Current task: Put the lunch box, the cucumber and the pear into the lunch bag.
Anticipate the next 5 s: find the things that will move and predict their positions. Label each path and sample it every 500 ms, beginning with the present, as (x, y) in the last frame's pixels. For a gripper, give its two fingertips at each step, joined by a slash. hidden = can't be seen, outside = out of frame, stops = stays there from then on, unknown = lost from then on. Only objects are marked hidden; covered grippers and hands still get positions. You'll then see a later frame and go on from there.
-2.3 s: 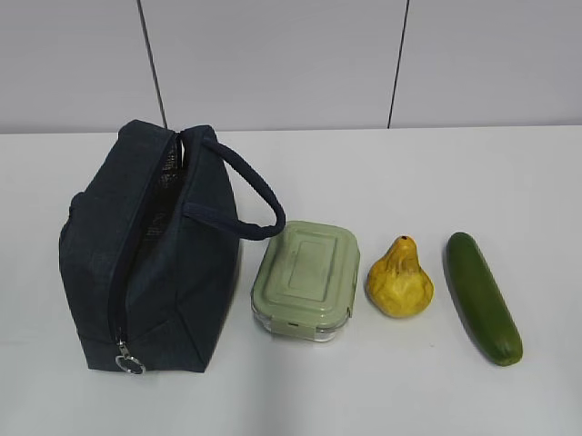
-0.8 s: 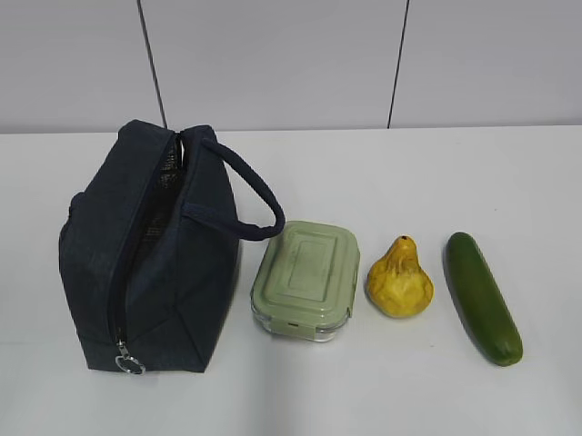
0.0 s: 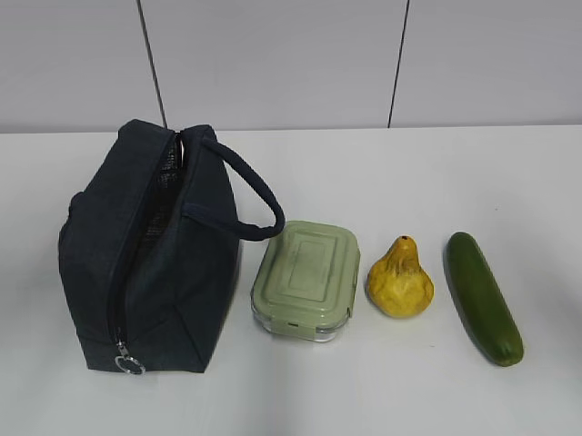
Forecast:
green cucumber: (483, 299) (483, 299) (484, 300) (484, 299) (485, 299) (485, 266) (476, 189) (396, 139) (253, 93) (165, 56) (150, 103)
robot's left gripper: outside (27, 200)/(46, 198) (27, 197)/(46, 195) (27, 194)/(47, 192) (27, 192)/(47, 191) (28, 207)/(49, 206) (55, 231)/(79, 229) (77, 238)/(95, 236) (104, 248)/(104, 248) (104, 244)/(105, 244) (105, 242)/(105, 242)
robot's right gripper: outside (505, 200)/(548, 200) (462, 239)/(508, 238) (441, 258)/(488, 259) (443, 276)/(478, 277) (445, 250)/(478, 249) (437, 162)/(470, 164) (362, 110)/(394, 113) (214, 61)/(247, 63) outside (111, 71)/(141, 67)

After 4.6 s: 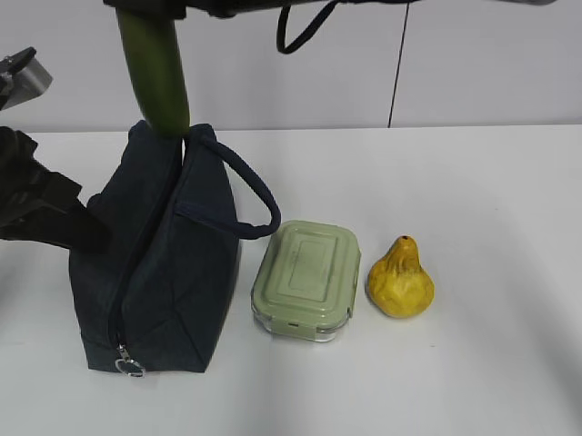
yellow pear: (400, 280) (400, 280) (400, 280) (400, 280) (400, 280) (400, 280) (400, 280) (400, 280) (392, 269) (340, 203) (288, 137)
green cucumber: (151, 49) (150, 116) (159, 153) (164, 176) (172, 219) stops
robot's right gripper: outside (115, 90)/(143, 85) (125, 133)/(152, 122) (125, 135)/(154, 123) (186, 79)/(220, 71) (371, 166)/(410, 156) (387, 232)/(428, 222) (391, 251)/(426, 242) (383, 263)/(417, 255) (400, 250)/(408, 248) (327, 115)/(335, 113)

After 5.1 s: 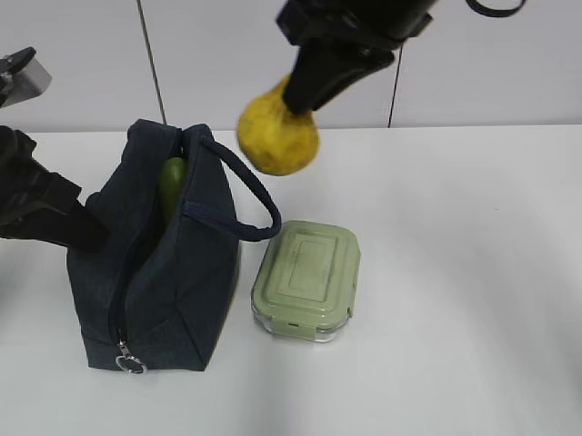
yellow pear: (279, 126) (155, 152) (141, 192) (160, 235) hidden hidden hidden hidden hidden hidden hidden
robot's right gripper: (293, 103)/(301, 101) (167, 124)/(176, 122) (157, 171)/(164, 168) (191, 211)/(207, 201) (179, 169)/(221, 146) (332, 178)/(368, 171) (352, 253)/(384, 259) (350, 237)/(368, 260) (346, 263)/(362, 285) (343, 269)/(361, 296) (338, 258)/(357, 282)

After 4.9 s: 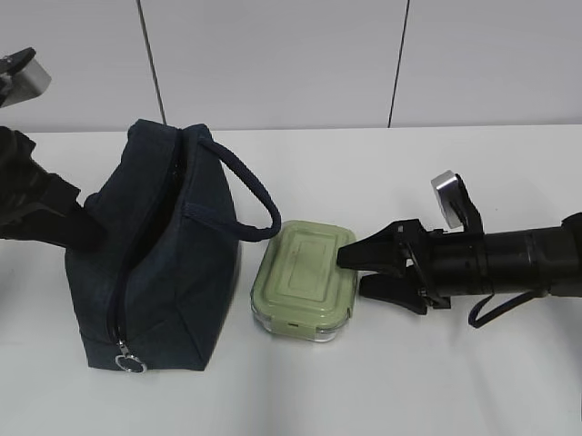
dark blue lunch bag: (156, 248) (156, 248) (156, 248) (156, 248) (156, 248) (156, 248) (156, 248) (156, 248) (160, 251) (168, 253) (157, 255)
green-lidded lunch box: (306, 281) (306, 281) (306, 281) (304, 279) (299, 276) (294, 227) (286, 98) (192, 84) (178, 140) (208, 209) (192, 224)
robot's right gripper: (340, 261)/(358, 286) (329, 269)/(352, 291) (326, 265)/(349, 287) (319, 270)/(343, 292) (315, 276)/(331, 289) (346, 240)/(359, 252) (345, 102)/(358, 114) (195, 68)/(221, 73) (201, 132)/(228, 131) (232, 212)/(257, 202) (233, 214)/(258, 203)

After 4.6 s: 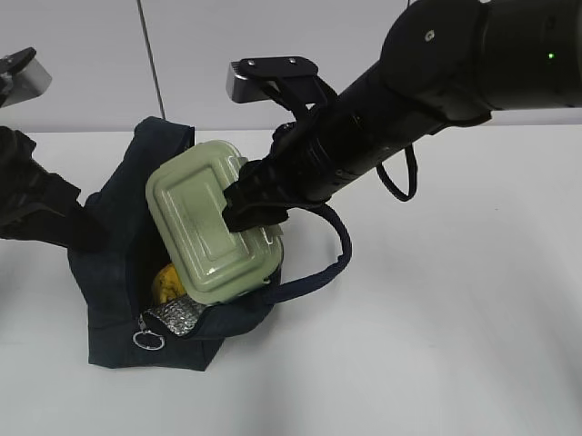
dark blue lunch bag: (169, 253) (155, 255) (140, 256) (129, 258) (128, 257) (125, 258) (127, 256) (129, 255) (153, 240) (232, 236) (258, 235)
green-lidded lunch box: (214, 223) (186, 224) (159, 226) (141, 230) (146, 218) (138, 235) (144, 236) (150, 238) (174, 230) (254, 240) (277, 239)
robot's left gripper: (100, 242)/(100, 242) (101, 242)/(101, 242) (98, 245)/(98, 245) (98, 246)/(98, 246) (102, 244)/(102, 244) (101, 243)/(101, 243) (102, 243)/(102, 243) (101, 241)/(101, 241) (106, 204)/(106, 204) (177, 201)/(177, 201) (194, 204)/(196, 204)
robot's right gripper: (234, 218)/(259, 207) (220, 210)/(246, 198) (146, 210)/(173, 195) (116, 222)/(155, 201) (105, 177)/(155, 150) (158, 168)/(205, 145) (152, 174)/(200, 159) (183, 190)/(185, 189) (221, 187)/(221, 187) (304, 217)/(304, 217) (319, 203)/(323, 202)

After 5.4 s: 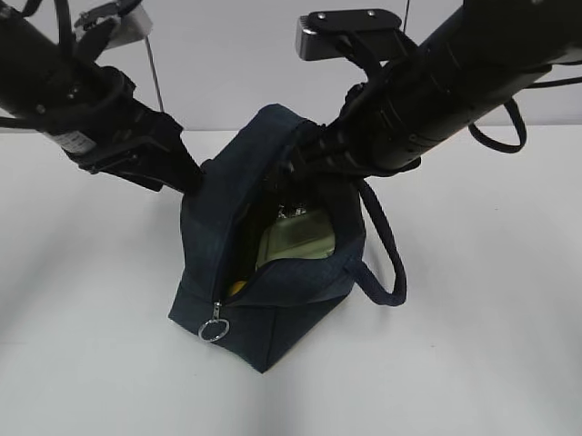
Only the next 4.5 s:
dark blue lunch bag: (274, 238) (290, 243) stops
green-lidded lunch box: (294, 246) (305, 252) stops
robot's left gripper: (174, 185)/(198, 186) (113, 157)/(142, 160) (58, 162)/(87, 169) (61, 167)/(90, 177) (65, 171)/(94, 180) stops
robot's right gripper: (293, 190)/(339, 175) (298, 143)/(348, 127) (343, 191)/(389, 170) (363, 164)/(394, 151) (286, 318)/(312, 286) (234, 383)/(258, 354) (223, 363)/(248, 340) (227, 366)/(240, 354) (234, 358)/(245, 349) (229, 351)/(239, 343)

